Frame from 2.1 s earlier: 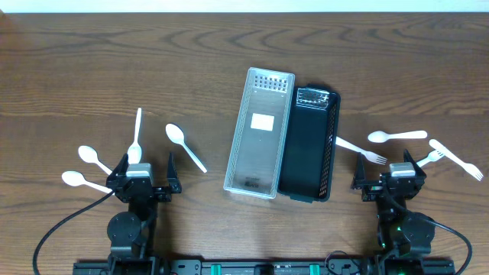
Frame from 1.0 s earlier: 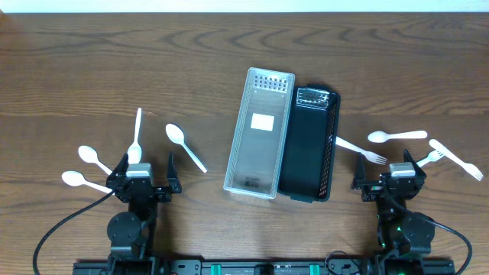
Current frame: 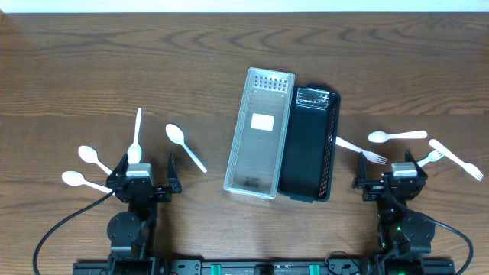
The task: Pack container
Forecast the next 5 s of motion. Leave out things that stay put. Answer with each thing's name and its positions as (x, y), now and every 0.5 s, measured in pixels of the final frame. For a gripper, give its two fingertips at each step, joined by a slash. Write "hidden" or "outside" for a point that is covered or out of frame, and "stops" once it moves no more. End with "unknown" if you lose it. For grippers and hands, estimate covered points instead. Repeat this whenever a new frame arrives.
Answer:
clear plastic basket: (260, 133) (260, 133) (260, 133) (260, 133) (260, 133) (257, 133) (247, 133) stops
black plastic basket: (309, 144) (309, 144) (309, 144) (309, 144) (309, 144) (306, 143) (298, 141) stops
robot's left gripper: (127, 155)/(169, 155) (124, 153)/(165, 150) (111, 112)/(158, 109) (138, 91)/(179, 89) (164, 109)/(185, 108) (173, 114)/(176, 114) (173, 116)/(176, 116) (164, 114)/(185, 113) (160, 112)/(188, 110) stops
robot's right gripper: (362, 154)/(405, 152) (368, 149)/(409, 152) (371, 116)/(414, 120) (375, 111)/(375, 111) (359, 131)/(359, 131) (332, 131)/(332, 131) (317, 128)/(317, 128) (335, 114)/(352, 115) (378, 100)/(412, 120) (368, 126)/(407, 131) (356, 152)/(385, 134)

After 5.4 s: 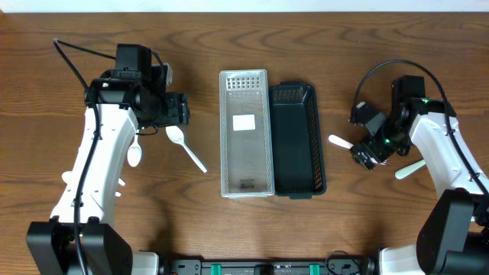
robot's right gripper: (355, 160)/(380, 139) (365, 157)/(386, 128) (361, 163)/(378, 138) (359, 165)/(376, 141) (361, 161)/(380, 138) (355, 169)/(373, 147) (354, 165)/(370, 149) (355, 164)/(367, 152) (357, 162)/(365, 156) (358, 161)/(364, 156) (360, 159)/(361, 158)

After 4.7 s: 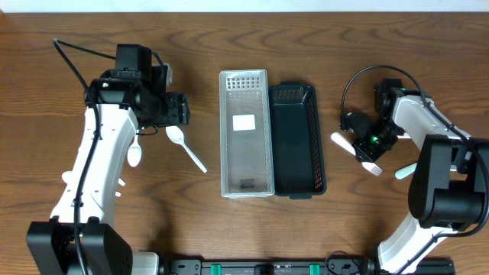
white plastic fork: (356, 154) (358, 154) (360, 144) (363, 131) (357, 89) (318, 108) (294, 129) (287, 146) (278, 149) stops
robot's right gripper: (359, 160)/(363, 157) (360, 159)/(361, 158) (360, 156)/(361, 155) (365, 134)/(366, 134) (357, 96)/(358, 96) (294, 106)/(294, 105) (296, 138)/(296, 138) (274, 145)/(311, 144) (293, 73)/(332, 79) (384, 60)/(406, 95) (387, 105)/(392, 139)

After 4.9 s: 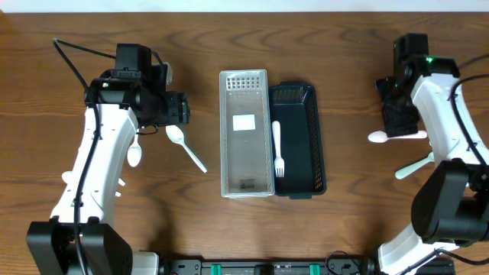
robot's right gripper: (386, 98)/(393, 133) (387, 116)/(390, 149) (377, 127)/(382, 157) (378, 123)/(385, 154) (377, 122)/(386, 152) (371, 127)/(381, 157) (369, 122)/(383, 151) (369, 125)/(385, 152) (371, 130)/(387, 155) (375, 122)/(390, 147) (376, 119)/(394, 147)

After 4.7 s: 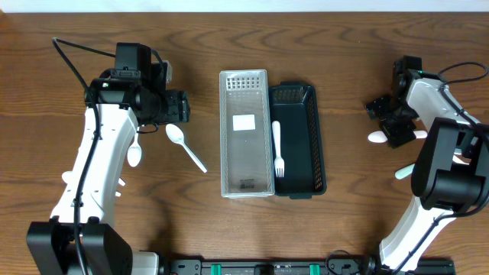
robot's right gripper: (375, 119)/(392, 145) (375, 109)/(391, 140) (367, 122)/(381, 152) (369, 131)/(382, 163) (375, 126)/(385, 158) (376, 120)/(385, 153) (375, 119)/(387, 150) (375, 131)/(385, 153) (377, 136)/(383, 148) stops

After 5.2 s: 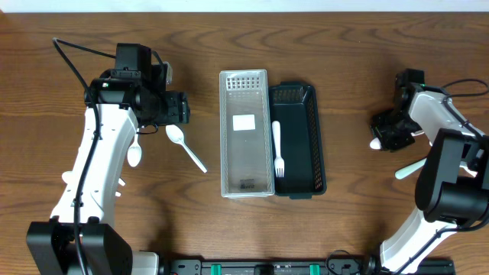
white plastic spoon: (397, 137) (365, 102) (305, 116) (296, 135) stops
robot's right gripper: (378, 139)/(383, 148) (345, 97)/(354, 103) (297, 135)/(309, 137) (284, 137)/(312, 140) (357, 90)/(386, 113) (429, 118)/(444, 151) (423, 136)/(440, 166) (418, 144)/(437, 171) (415, 143)/(433, 170) (416, 146)/(431, 169) (419, 153)/(426, 163)

